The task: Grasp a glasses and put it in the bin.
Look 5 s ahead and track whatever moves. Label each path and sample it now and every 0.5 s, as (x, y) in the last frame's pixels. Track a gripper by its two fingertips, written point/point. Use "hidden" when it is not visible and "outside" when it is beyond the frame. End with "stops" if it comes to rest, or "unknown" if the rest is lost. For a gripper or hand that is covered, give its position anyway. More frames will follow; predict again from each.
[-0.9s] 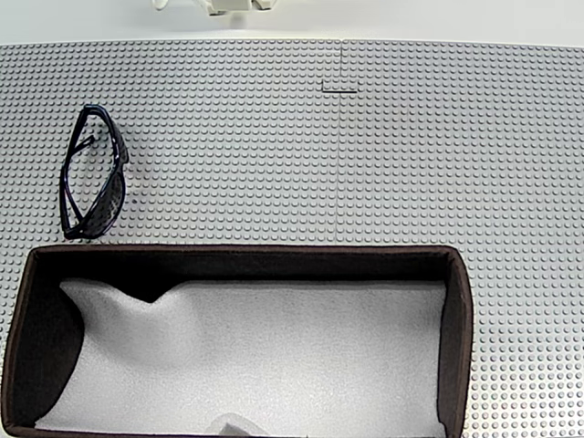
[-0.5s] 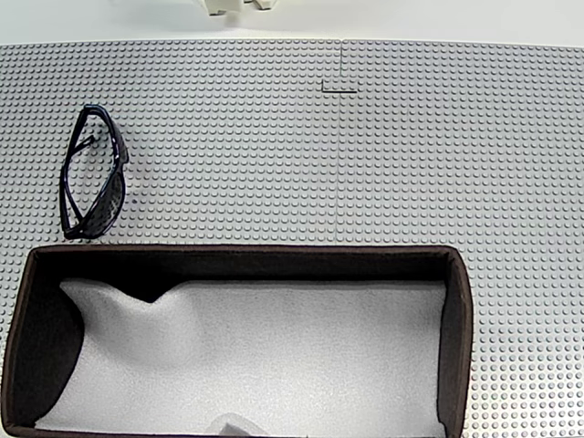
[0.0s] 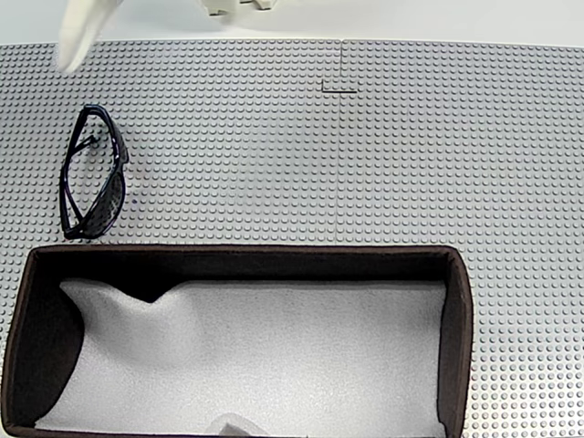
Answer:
black sunglasses: (94, 172) (94, 172) (94, 172) (95, 172) (97, 167) (104, 185) (118, 241) (131, 302) (125, 349) (114, 369) (114, 366)
brown fabric bin with white lining: (238, 341) (238, 341) (238, 341) (238, 341) (238, 341) (238, 341) (238, 341) (239, 357) (240, 369) (240, 364) (239, 361)
white robot gripper: (64, 72)/(71, 69) (66, 103)/(85, 96) (78, 125)/(103, 112) (98, 135)/(119, 118) (99, 134)/(115, 119) (96, 143)/(106, 133) (104, 198)/(111, 184) (108, 256)/(114, 238) (105, 282)/(115, 252) (105, 284)/(117, 243) outside

